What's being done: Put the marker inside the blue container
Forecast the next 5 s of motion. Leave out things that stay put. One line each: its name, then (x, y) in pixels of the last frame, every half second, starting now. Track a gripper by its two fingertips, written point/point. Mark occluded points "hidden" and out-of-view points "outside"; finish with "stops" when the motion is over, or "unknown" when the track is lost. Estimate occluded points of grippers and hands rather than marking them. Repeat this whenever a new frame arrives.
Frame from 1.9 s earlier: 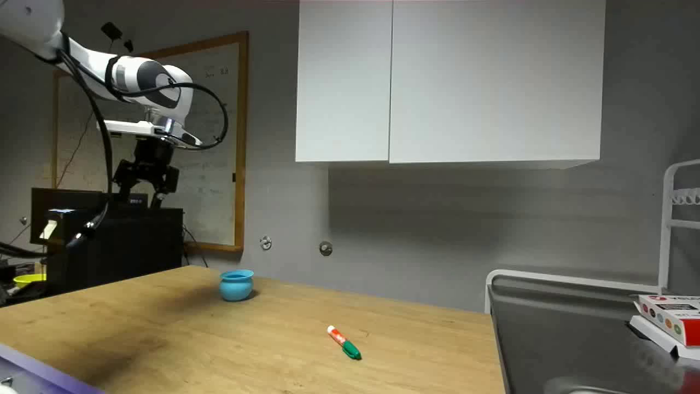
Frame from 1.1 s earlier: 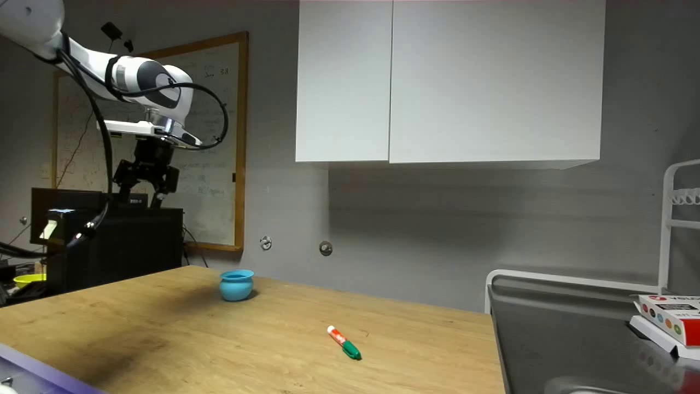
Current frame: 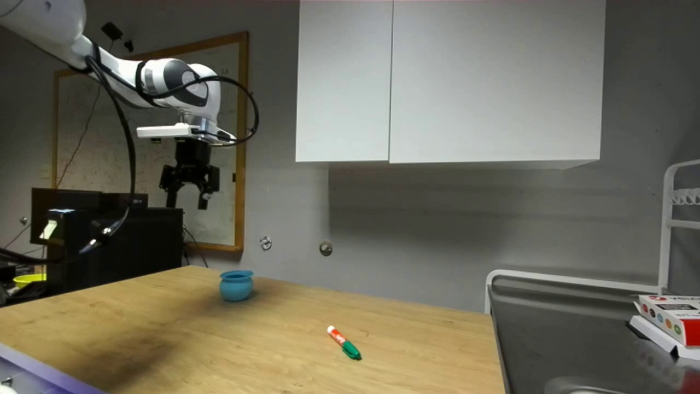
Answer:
gripper: (201, 208)/(171, 207) (245, 225)/(220, 221) (274, 250)/(250, 247) (307, 286)/(277, 289) (319, 310)/(284, 310) (332, 316)/(292, 316) (350, 331)/(309, 330) (348, 312)/(310, 312) (353, 293)/(318, 293) (355, 326)/(320, 323) (355, 338)/(318, 333)

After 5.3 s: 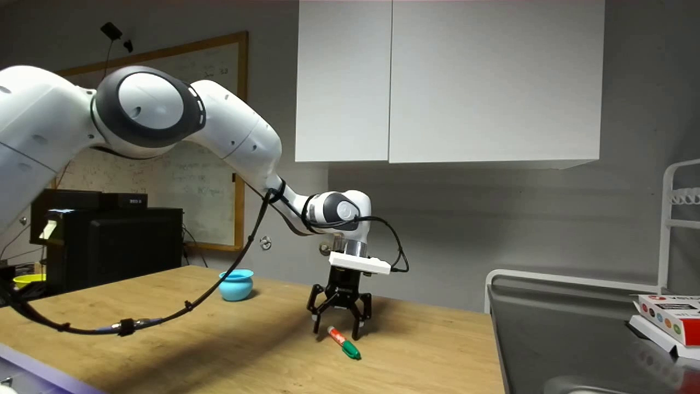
red marker with green cap: (345, 343) (346, 344) (345, 344) (330, 330) (302, 304) (261, 271) (232, 251) (238, 251) (244, 252) (250, 254) (255, 258)
gripper: (354, 339)/(318, 335) (354, 340)/(329, 338) (348, 339)/(339, 339) (337, 328)/(329, 327) (315, 297)/(308, 296) (274, 262)/(269, 261) (246, 236)/(241, 235) (251, 227)/(247, 226) (257, 238)/(253, 237) (263, 240)/(259, 239) (267, 245)/(264, 244)

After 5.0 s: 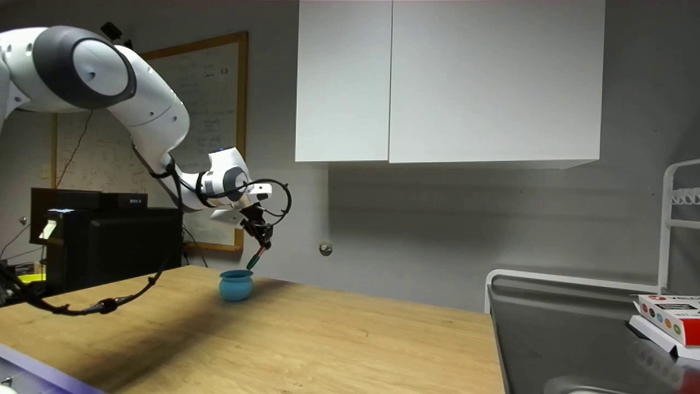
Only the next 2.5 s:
red marker with green cap: (255, 258) (258, 259) (254, 262) (249, 264) (246, 269) (243, 275)
gripper: (267, 245)/(264, 244) (271, 246)/(268, 245) (264, 246)/(260, 246) (260, 250)/(257, 250) (259, 256)/(255, 255) (260, 250)/(248, 248)

